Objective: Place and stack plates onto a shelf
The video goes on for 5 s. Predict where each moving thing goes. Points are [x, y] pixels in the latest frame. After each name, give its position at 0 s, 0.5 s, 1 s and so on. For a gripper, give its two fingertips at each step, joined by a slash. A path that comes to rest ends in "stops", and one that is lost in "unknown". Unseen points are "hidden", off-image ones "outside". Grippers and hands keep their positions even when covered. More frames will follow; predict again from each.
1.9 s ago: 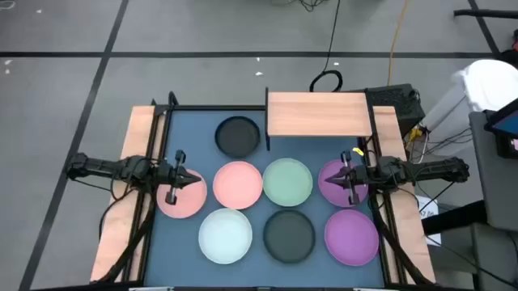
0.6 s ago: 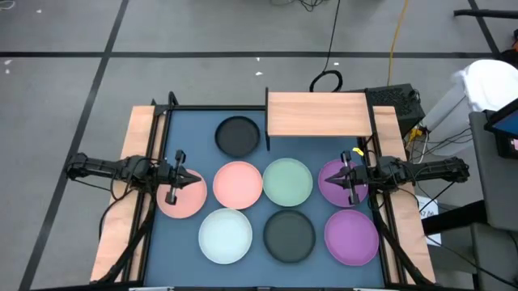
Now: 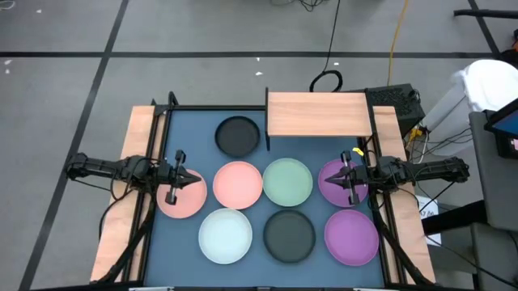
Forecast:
robot's left gripper: [201, 180]/[201, 180] [201, 180]/[201, 180] [201, 180]/[201, 180] [201, 180]/[201, 180] [201, 180]/[201, 180] [201, 180]/[201, 180] [201, 180]/[201, 180] [201, 180]/[201, 180] [201, 174]/[201, 174] [198, 168]/[198, 168] [203, 162]/[203, 162]
robot's right gripper: [324, 181]/[324, 181] [324, 181]/[324, 181] [324, 181]/[324, 181] [324, 181]/[324, 181] [325, 178]/[325, 178] [319, 172]/[319, 172] [315, 165]/[315, 165] [309, 163]/[309, 163] [304, 184]/[304, 184] [305, 192]/[305, 192] [304, 194]/[304, 194]

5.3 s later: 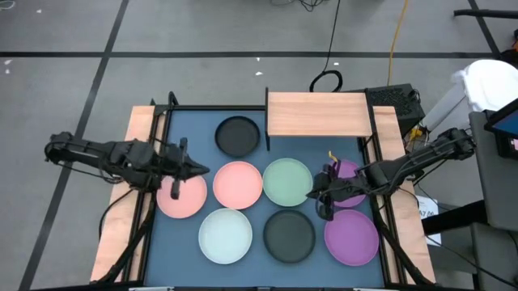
purple plate: [343, 183] [343, 183] [342, 183] [342, 183] [343, 181] [337, 178] [329, 178] [320, 178] [312, 170] [308, 148] [303, 126]
robot's left gripper: [212, 173]/[212, 173] [218, 182]/[218, 182] [223, 178]/[223, 178] [225, 171]/[225, 171] [226, 170]/[226, 170] [229, 172]/[229, 172] stops
robot's right gripper: [306, 195]/[306, 195] [315, 195]/[315, 194] [319, 197]/[324, 191] [319, 199]/[324, 193] [325, 198]/[326, 197] [324, 194]/[324, 194] [319, 196]/[319, 196] [316, 200]/[316, 200] [310, 194]/[310, 194] [308, 186]/[308, 186] [302, 151]/[302, 151]

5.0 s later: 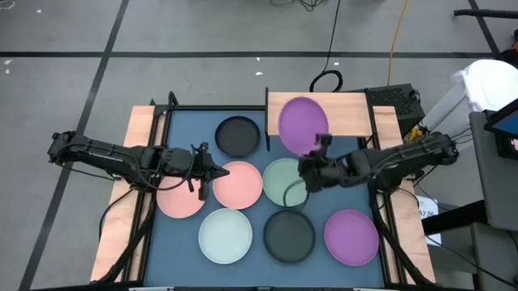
purple plate: [303, 126] [312, 99] [329, 100] [337, 105] [344, 111] stops
robot's left gripper: [230, 173]/[230, 173] [230, 172]/[230, 172] [233, 164]/[233, 164] [233, 159]/[233, 159] [233, 159]/[233, 159] [233, 159]/[233, 159] [233, 159]/[233, 159] [231, 157]/[231, 158] [214, 167]/[214, 169] [214, 191]/[215, 195] [217, 193]/[215, 202]
robot's right gripper: [302, 151]/[302, 151] [309, 125]/[309, 125] [321, 121]/[321, 121] [328, 127]/[328, 127] [334, 128]/[334, 128] [335, 128]/[335, 128] [331, 130]/[335, 124] [314, 143]/[319, 137] [288, 185]/[289, 177] [287, 192]/[288, 184] [287, 194]/[288, 185]

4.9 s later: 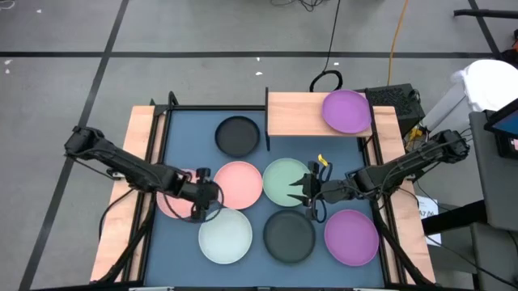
pink plate: [237, 185] [237, 185] [237, 184] [237, 180] [246, 178] [272, 159] [292, 128] [296, 108] [299, 91] [299, 92] [296, 97]
robot's left gripper: [216, 192]/[215, 202] [220, 194]/[215, 202] [221, 197]/[219, 200] [220, 199]/[220, 199] [230, 196]/[230, 197] [255, 178]/[255, 179] [279, 153]/[279, 154] [292, 138]/[292, 138] [299, 121]/[300, 121] [299, 119]/[299, 120] [296, 124]/[296, 125]
robot's right gripper: [287, 194]/[288, 185] [288, 194]/[289, 185] [289, 194]/[289, 185] [289, 194]/[289, 185] [300, 193]/[301, 184] [317, 197]/[317, 190] stops

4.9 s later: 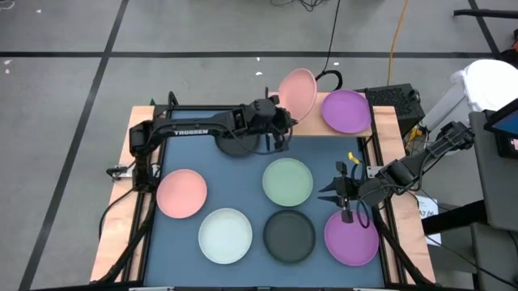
pink plate: [296, 95] [295, 102] [293, 105] [291, 109] stops
robot's left gripper: [296, 122]/[296, 123] [290, 124]/[290, 125] [288, 124]/[288, 125] [289, 129]/[289, 130] [293, 126]/[294, 131] [276, 114]/[278, 120] [261, 112]/[262, 118] [257, 112]/[258, 114] [260, 111]/[260, 113] stops

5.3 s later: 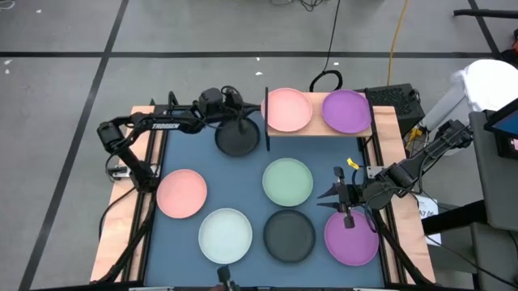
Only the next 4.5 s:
robot's left gripper: [256, 107]/[257, 108] [261, 111]/[262, 112] [262, 112]/[263, 114] [261, 111]/[262, 112] [262, 111]/[263, 112] [264, 113]/[264, 114] [266, 112]/[267, 113] [255, 116]/[255, 117] [247, 152]/[248, 153] [247, 174]/[247, 176]
robot's right gripper: [317, 203]/[316, 199] [317, 203]/[316, 199] [317, 203]/[316, 199] [317, 203]/[316, 199] [317, 202]/[316, 197] [317, 202]/[316, 197] [317, 202]/[316, 197] [317, 202]/[316, 197] [303, 199]/[303, 194] [300, 203]/[299, 195]

